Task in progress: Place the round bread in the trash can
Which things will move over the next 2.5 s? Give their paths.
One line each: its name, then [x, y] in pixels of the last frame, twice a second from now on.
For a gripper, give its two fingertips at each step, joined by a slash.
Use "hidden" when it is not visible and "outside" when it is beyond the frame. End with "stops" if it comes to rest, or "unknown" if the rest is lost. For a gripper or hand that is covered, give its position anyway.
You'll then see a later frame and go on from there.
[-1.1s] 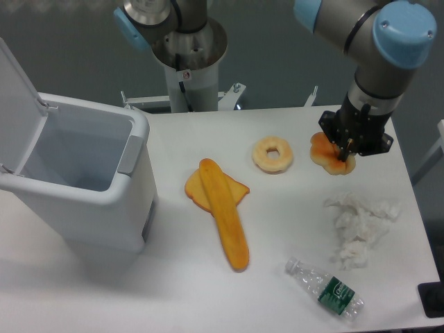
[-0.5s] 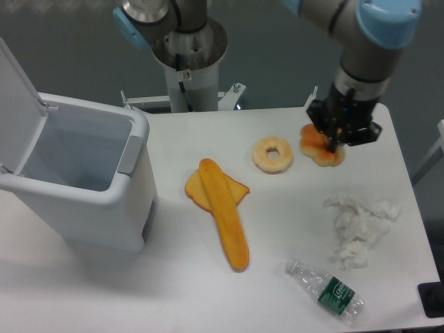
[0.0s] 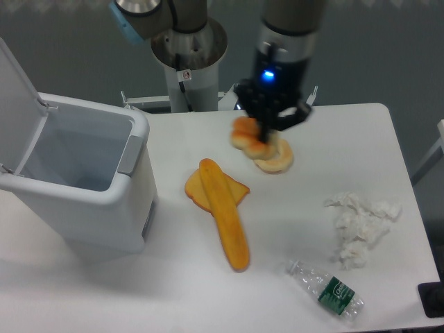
orange knotted round bread roll: [253, 139] [160, 126] [120, 156] [103, 193] hidden hidden
gripper: [266, 139]/[266, 139] [166, 123]/[166, 123] [104, 125]/[103, 124] [87, 136]/[49, 108] [201, 148]/[161, 127] [315, 157]/[274, 139]

